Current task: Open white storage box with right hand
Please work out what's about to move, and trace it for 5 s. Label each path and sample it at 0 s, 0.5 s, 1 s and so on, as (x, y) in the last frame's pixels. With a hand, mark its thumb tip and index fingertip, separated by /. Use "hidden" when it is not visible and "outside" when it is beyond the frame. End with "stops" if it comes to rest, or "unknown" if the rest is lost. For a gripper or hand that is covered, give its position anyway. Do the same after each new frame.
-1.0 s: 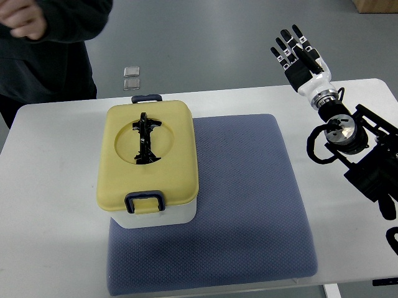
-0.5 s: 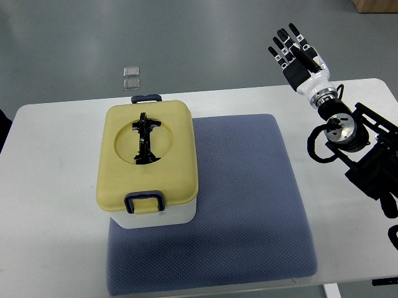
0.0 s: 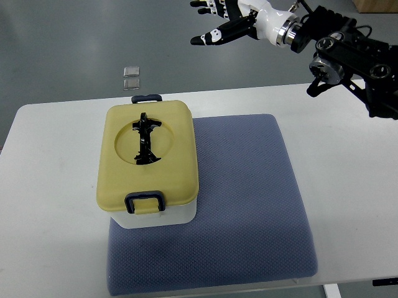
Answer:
yellow box lid with black handle: (148, 155) (148, 155) (148, 155) (148, 155) (160, 138) (172, 121) (191, 112) (235, 134) (266, 157) (249, 181) (254, 185)
white and black robot hand: (192, 42)/(192, 4) (183, 111)/(125, 79) (168, 122)/(111, 91) (153, 133)/(97, 103) (166, 114)/(120, 94) (179, 95)/(142, 84) (199, 84)/(170, 81) (245, 108)/(221, 105) (278, 133)/(257, 129) (263, 159)/(234, 147) (271, 142)/(235, 111)

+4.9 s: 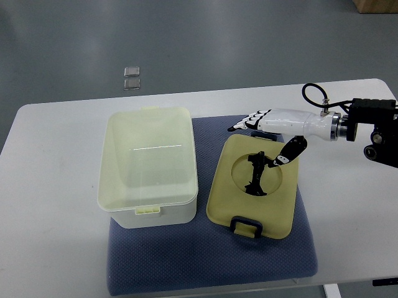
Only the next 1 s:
white and black robot hand: (272, 165)/(229, 129) (270, 52)/(261, 37) (289, 27)/(289, 11)

